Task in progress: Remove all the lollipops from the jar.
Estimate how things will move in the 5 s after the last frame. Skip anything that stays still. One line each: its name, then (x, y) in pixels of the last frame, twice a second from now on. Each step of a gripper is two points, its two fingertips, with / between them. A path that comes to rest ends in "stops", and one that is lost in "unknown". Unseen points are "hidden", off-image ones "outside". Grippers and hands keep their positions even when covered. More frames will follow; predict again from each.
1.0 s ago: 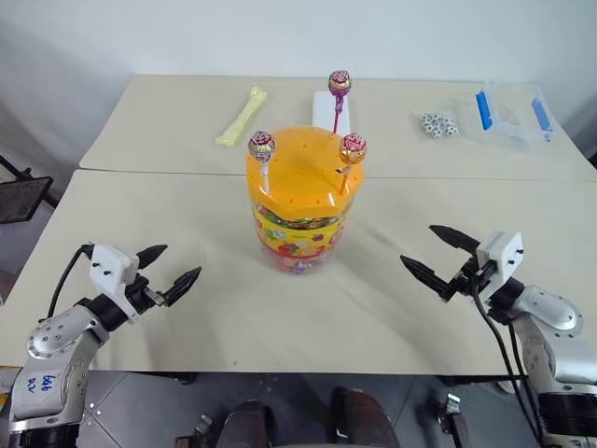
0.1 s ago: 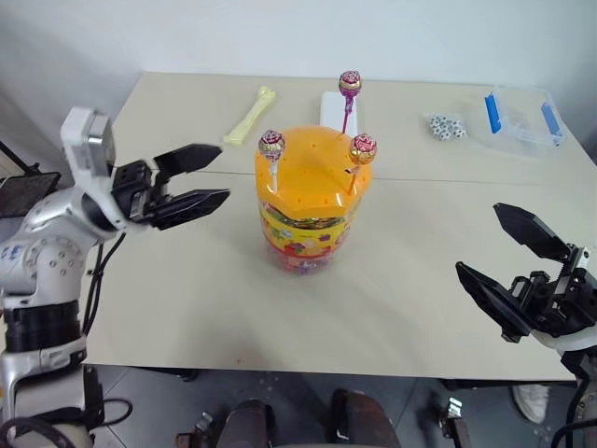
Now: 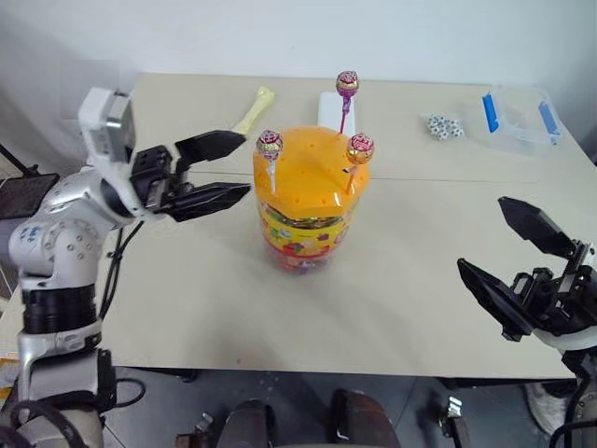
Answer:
lollipop with white stick: (270, 157) (270, 151) (270, 135) (175, 110) (171, 235) (170, 285) stops
orange lollipop: (357, 160) (357, 160) (357, 160) (357, 160) (357, 160) (357, 160) (357, 160) (361, 155) (498, 118) (473, 271) (465, 287)
left gripper: (246, 139)/(252, 187) (275, 146)/(280, 184) (281, 148)/(285, 152) (184, 107)/(193, 115) (162, 201)/(180, 220) (175, 194)/(190, 229) (201, 164)/(209, 207) (199, 143)/(202, 189) (221, 163)/(220, 217) (235, 197)/(237, 256) (219, 175)/(226, 225)
right gripper: (498, 199)/(458, 259) (488, 194)/(446, 258) (468, 200)/(430, 265) (446, 191)/(415, 253) (425, 199)/(400, 252) (393, 186)/(375, 232) (339, 167)/(326, 204) (335, 166)/(329, 177) (465, 130)/(460, 136) (474, 263)/(464, 272) (445, 219)/(428, 237)

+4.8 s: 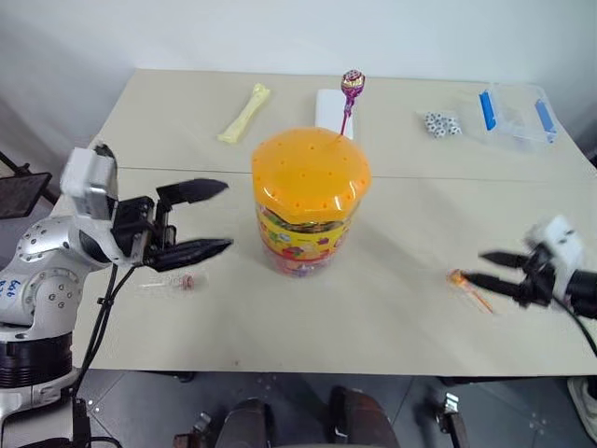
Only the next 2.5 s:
purple lollipop: (345, 95) (345, 95) (353, 80) (427, 121) (523, 249) (527, 299)
left gripper: (229, 186)/(233, 242) (205, 158)/(215, 200) (193, 138)/(207, 173) (210, 173)/(217, 217) (234, 230)/(233, 283) (236, 221)/(241, 271)
right gripper: (479, 256)/(461, 274) (395, 164)/(378, 181) (345, 93)/(333, 105) (412, 133)/(407, 136) (522, 249)/(511, 256) (543, 258)/(512, 282)

